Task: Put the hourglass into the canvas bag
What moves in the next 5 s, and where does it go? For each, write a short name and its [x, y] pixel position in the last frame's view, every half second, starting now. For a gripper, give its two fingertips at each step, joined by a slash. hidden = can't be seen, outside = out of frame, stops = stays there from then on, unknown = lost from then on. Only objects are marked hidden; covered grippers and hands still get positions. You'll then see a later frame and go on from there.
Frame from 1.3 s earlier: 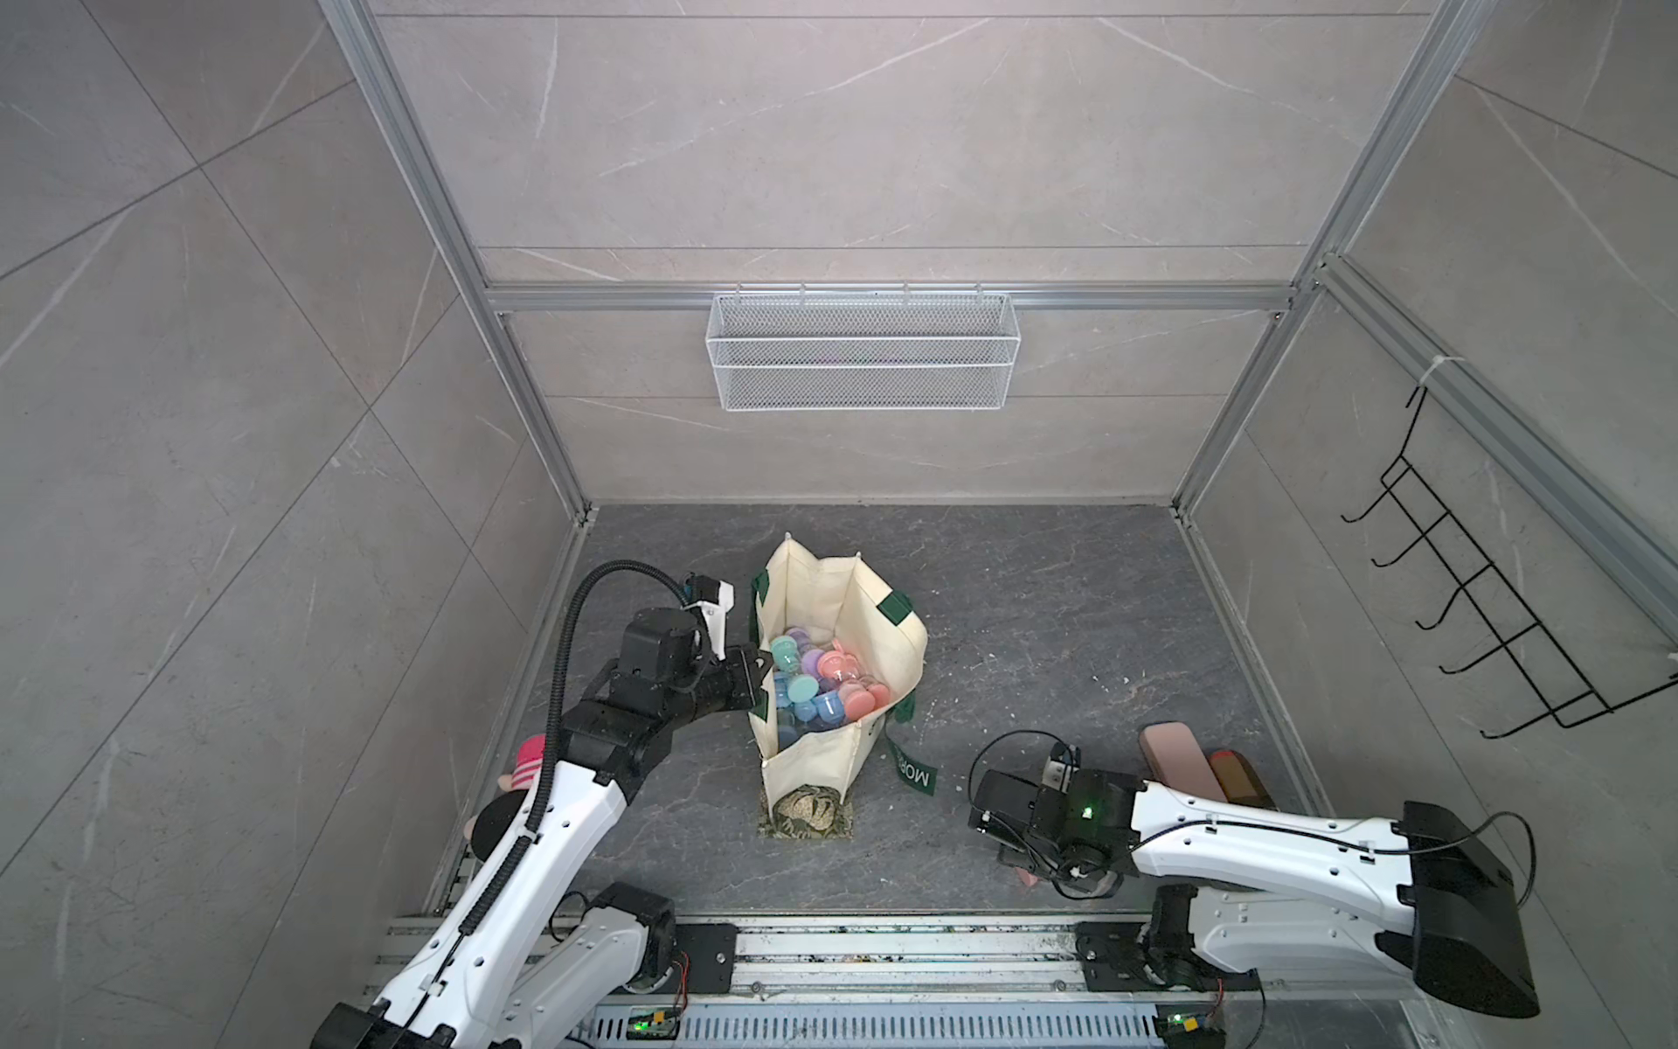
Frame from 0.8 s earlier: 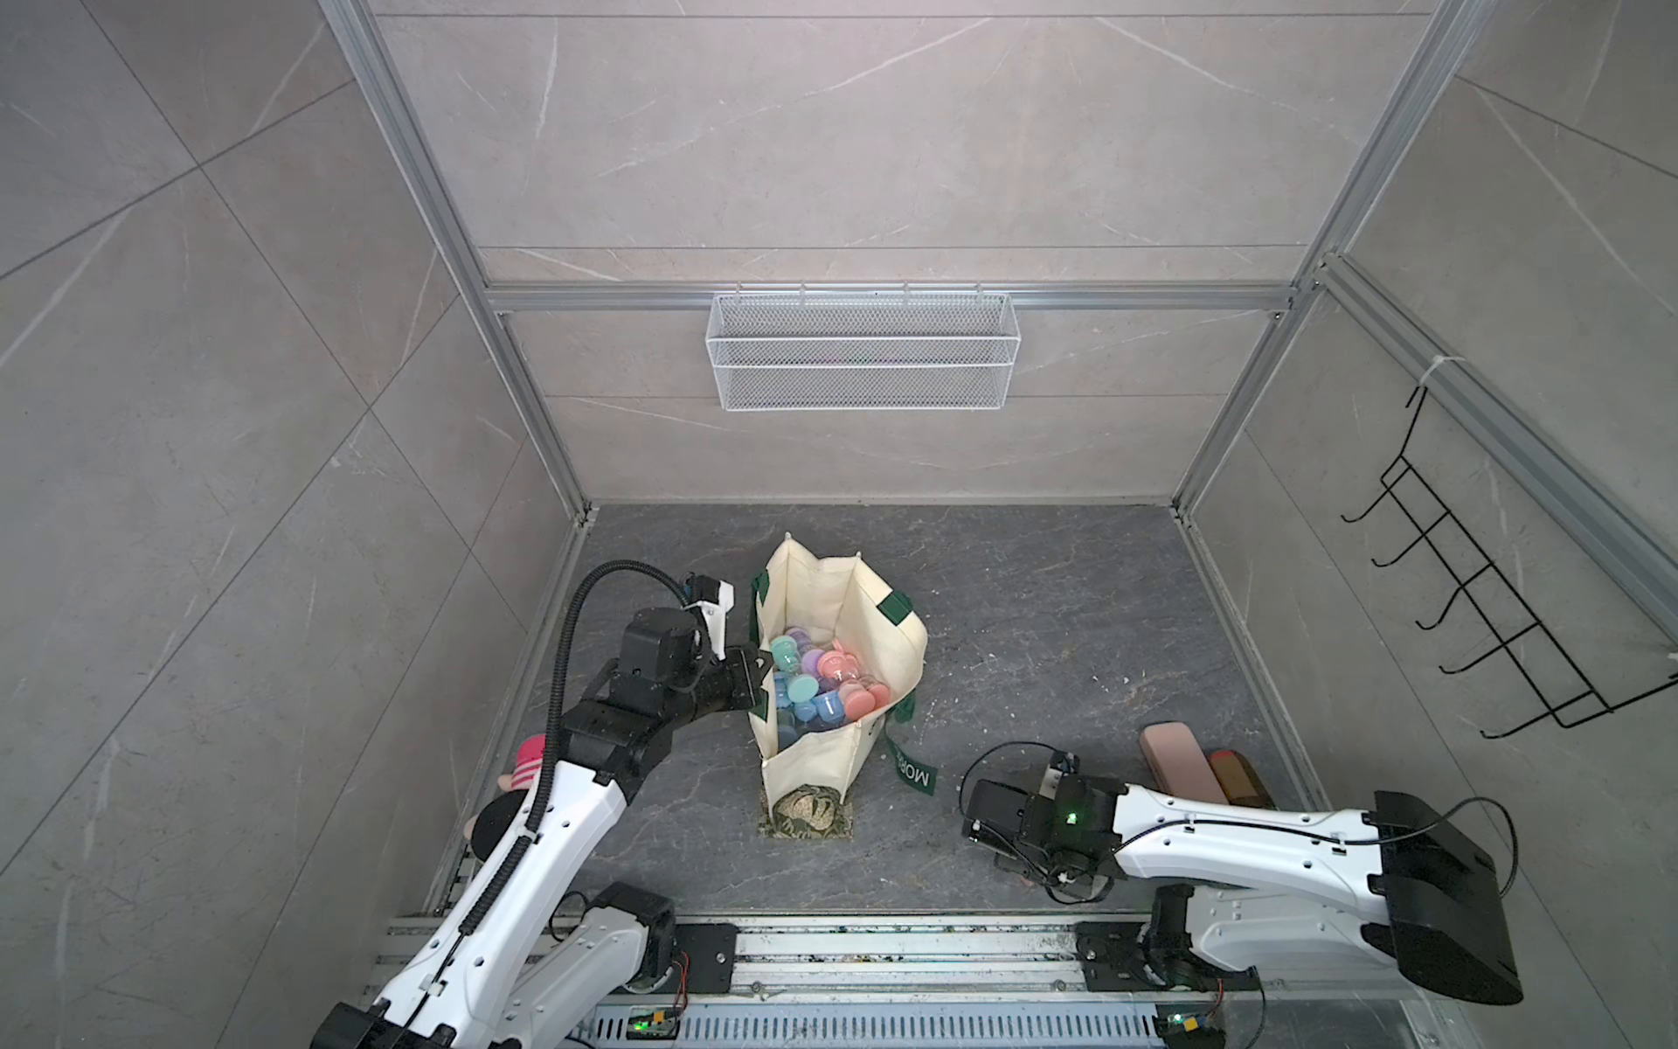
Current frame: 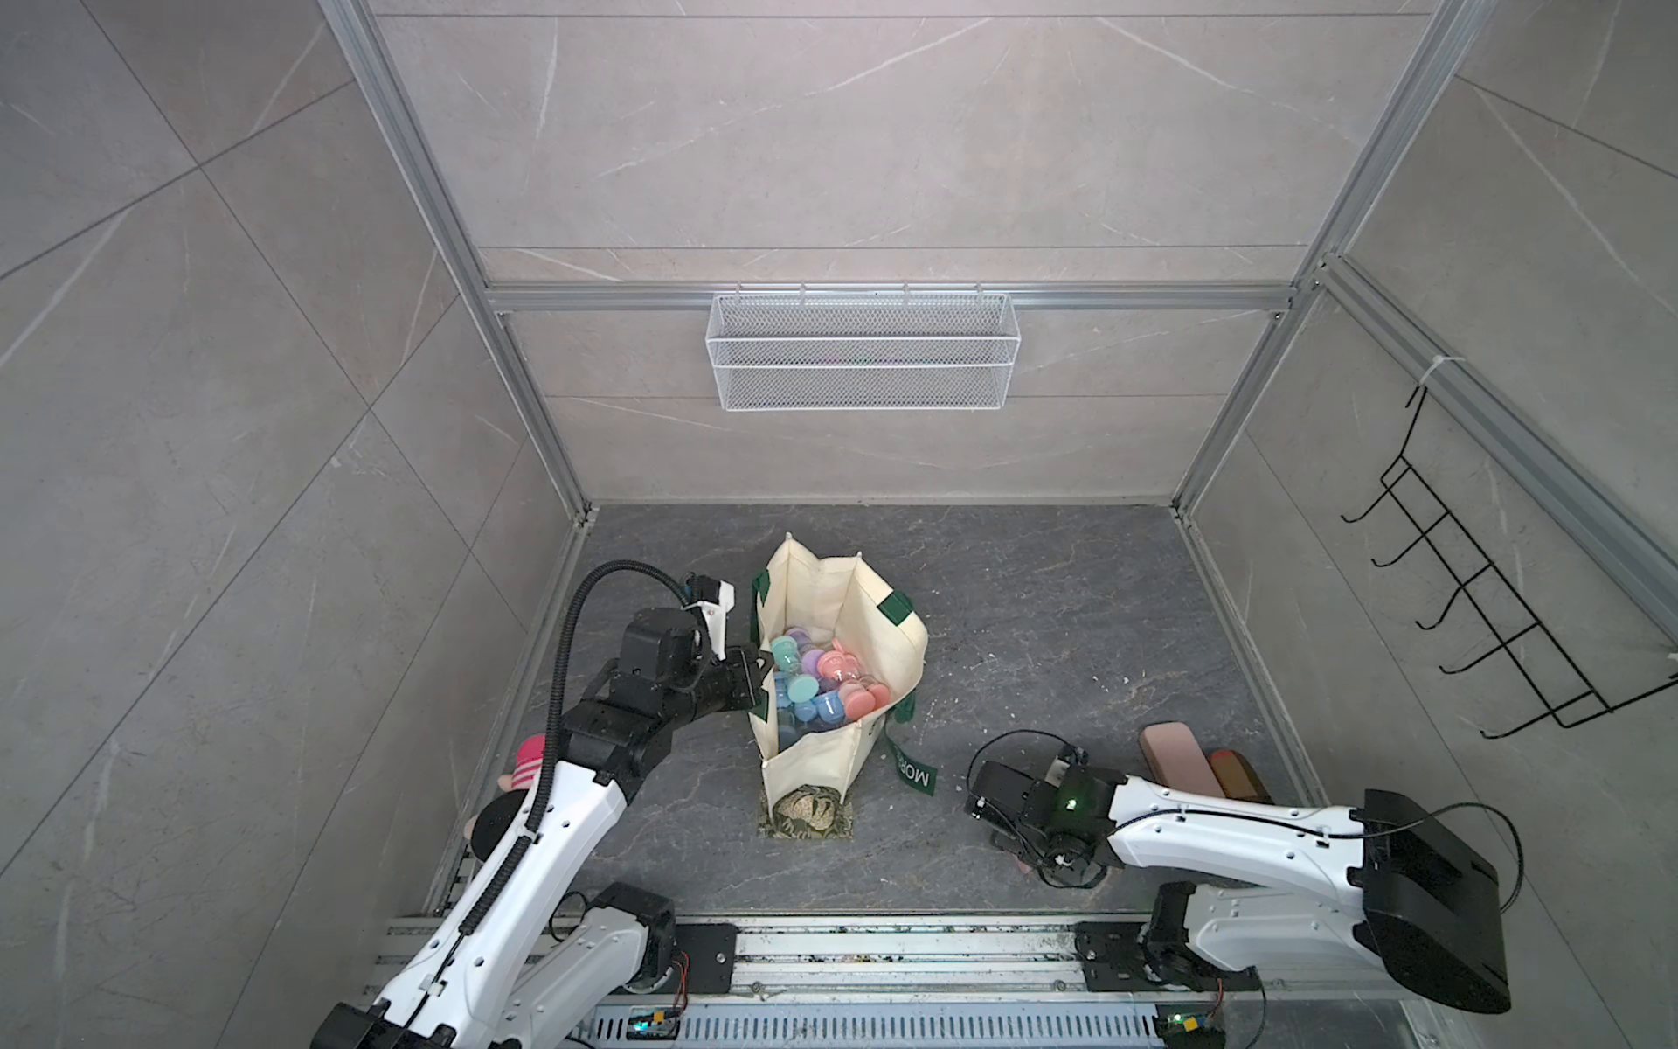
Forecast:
pink hourglass: [1023, 860] [1023, 860] [1022, 860] [1018, 824] [1009, 705] [955, 611] hidden hidden hidden hidden hidden
right gripper: [996, 842]/[1041, 865] [1004, 839]/[1044, 863] [1004, 836]/[1043, 862] [997, 809]/[1039, 828] [992, 715]/[1030, 715] [940, 635]/[976, 622] [831, 609]/[862, 593] [795, 623]/[825, 609] [791, 634]/[823, 625] [787, 644]/[822, 641] [780, 637]/[823, 641]

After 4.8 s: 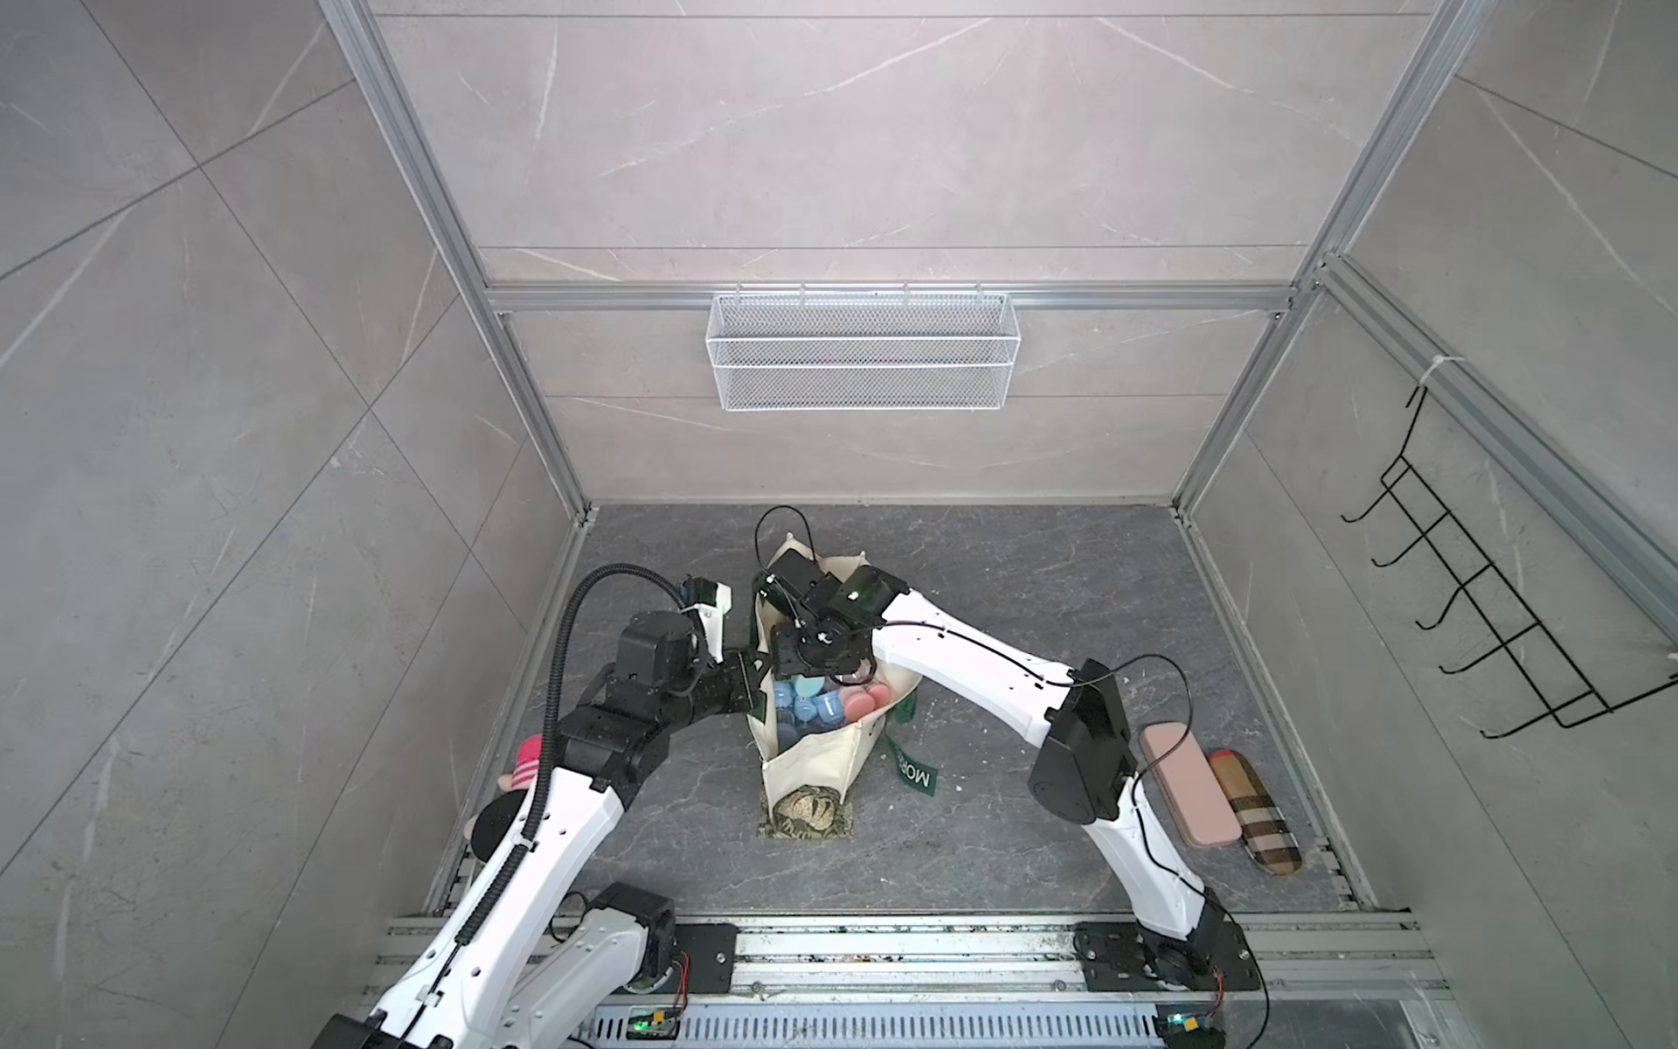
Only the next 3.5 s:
left gripper: [768, 658]/[763, 700] [768, 658]/[763, 700] [768, 658]/[763, 700] [781, 648]/[776, 692] [734, 669]/[676, 694] [681, 692]/[574, 700] [679, 683]/[586, 696] [695, 669]/[611, 677]
right gripper: [784, 650]/[821, 650] [859, 649]/[901, 649] [989, 691]/[1029, 679] [1007, 722]/[1047, 688] [1059, 709]/[1137, 707] [1105, 688]/[1216, 720] [1079, 669]/[1170, 690] [1065, 658]/[1146, 669]

